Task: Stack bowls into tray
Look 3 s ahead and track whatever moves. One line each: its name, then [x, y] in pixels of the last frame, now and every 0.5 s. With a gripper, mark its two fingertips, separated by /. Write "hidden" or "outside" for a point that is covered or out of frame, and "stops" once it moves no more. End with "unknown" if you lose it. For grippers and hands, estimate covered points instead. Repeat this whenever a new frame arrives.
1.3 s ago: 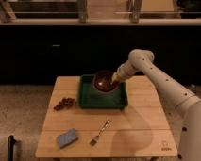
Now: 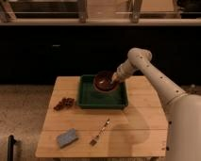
brown ceramic bowl: [106, 82] [105, 83] [103, 84] [104, 86] [107, 89] stops
robot's right gripper: [115, 82]/[113, 82] [112, 84]/[111, 83] [113, 86]/[108, 85] [118, 87]/[104, 85] [119, 87]/[104, 84] [119, 84]/[104, 81] [121, 80]/[106, 77]

